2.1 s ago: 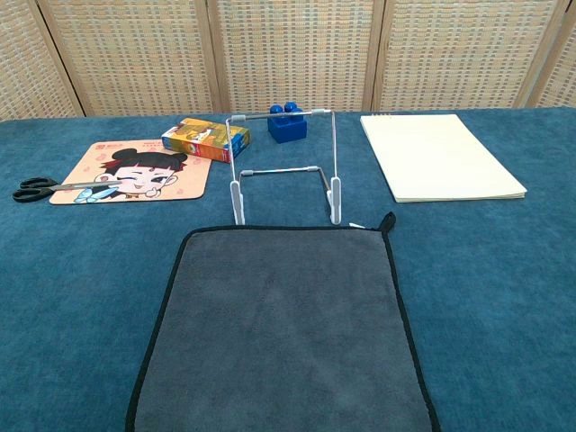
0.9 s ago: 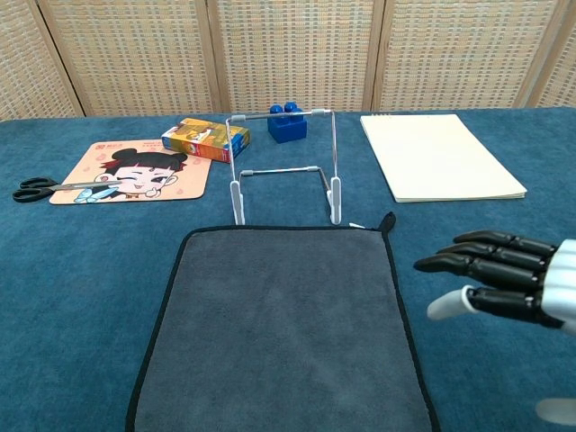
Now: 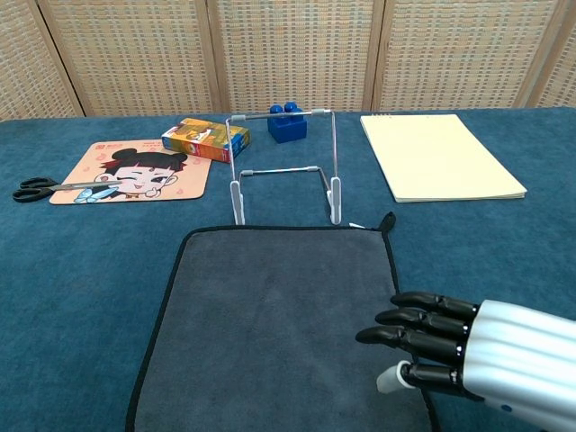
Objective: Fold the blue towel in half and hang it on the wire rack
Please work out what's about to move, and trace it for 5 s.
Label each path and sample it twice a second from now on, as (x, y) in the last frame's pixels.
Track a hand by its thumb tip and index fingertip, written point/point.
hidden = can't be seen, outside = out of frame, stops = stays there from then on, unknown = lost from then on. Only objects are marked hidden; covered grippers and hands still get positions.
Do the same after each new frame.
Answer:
left robot hand: outside outside outside outside outside outside outside (15, 392)/(78, 316) (84, 430)/(130, 385) (111, 430)/(141, 411) (126, 430)/(147, 425)
right robot hand: (452, 430)/(381, 390) (423, 430)/(350, 410) (410, 430)/(342, 400) (404, 429)/(342, 393) (400, 424)/(350, 391) (399, 418)/(384, 409) (398, 410)/(395, 412) stops

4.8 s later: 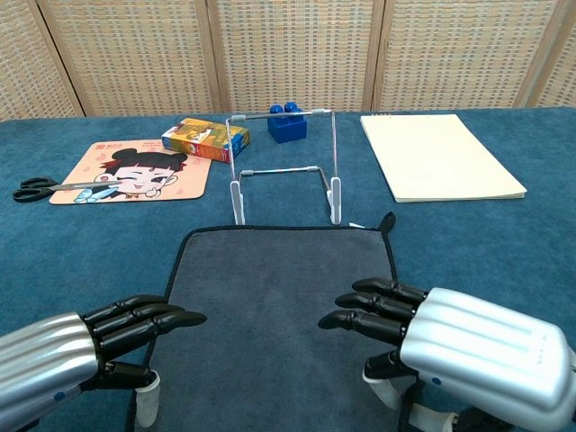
blue and gray towel: (284, 335) (284, 335) (284, 335) (284, 335) (285, 335) (285, 333) (284, 324) (284, 302) (284, 287) (285, 279) (285, 272)
left robot hand: (122, 430)/(145, 425) (131, 430)/(150, 426) (141, 430)/(164, 427) (152, 430)/(177, 427) (165, 424)/(185, 422) (168, 410)/(183, 412) (164, 374)/(178, 375) (170, 314)/(185, 312) (191, 273)/(203, 268) (206, 247)/(216, 241) (207, 240)/(214, 232)
right robot hand: (398, 405)/(396, 409) (398, 409)/(396, 411) (396, 408)/(394, 411) (396, 406)/(394, 409) (398, 401)/(396, 404) (400, 399)/(398, 402) (397, 377)/(394, 377) (389, 324)/(385, 320) (378, 275)/(371, 268) (372, 243)/(367, 235) (372, 228)/(368, 221)

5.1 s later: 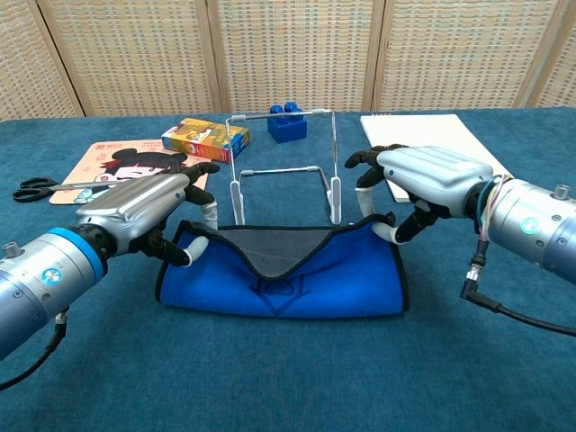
left robot hand: (206, 239)/(212, 231) (199, 237)/(215, 219) (194, 233)/(215, 170) (182, 226)/(203, 150) (154, 221)/(178, 143) (121, 247)/(159, 160) (127, 293)/(167, 239) (148, 293)/(179, 248) (161, 308)/(192, 266) (175, 306)/(196, 276) (182, 296)/(190, 284)
right robot hand: (373, 226)/(369, 219) (371, 225)/(368, 219) (374, 225)/(372, 215) (389, 250)/(353, 171) (421, 214)/(383, 120) (532, 193)/(507, 67) outside outside outside outside outside

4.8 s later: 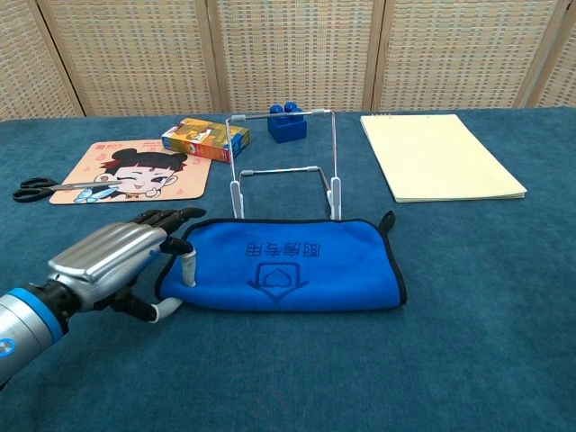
blue and gray towel: (282, 266) (284, 266) (284, 257) (270, 240) (223, 189) (212, 131) (244, 88) (256, 93) (267, 97) (277, 99) (286, 111)
left robot hand: (181, 299)/(190, 285) (183, 291)/(191, 282) (177, 248)/(186, 237) (169, 193)/(179, 181) (167, 98)/(181, 85) (191, 33)/(206, 26) (239, 0)/(251, 0) (248, 0)/(258, 0) (255, 0)/(264, 0) (260, 0)/(268, 0) (274, 11)/(279, 3)

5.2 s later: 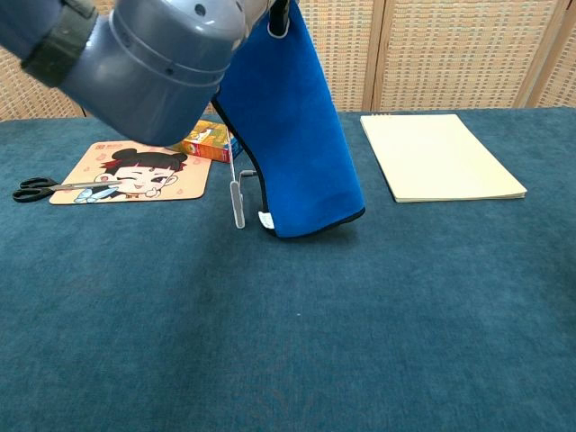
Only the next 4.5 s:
blue and gray towel: (289, 115) (298, 119) (301, 138) (304, 118) (306, 124) (305, 143) (303, 157) stops
left robot hand: (280, 18)/(284, 5) (296, 22)/(299, 11) (294, 58)/(297, 48) (290, 32)/(293, 23) (284, 43)/(287, 35) (278, 73)/(277, 46) (277, 74)/(270, 20) (263, 49)/(259, 3) (134, 53)/(141, 0) outside

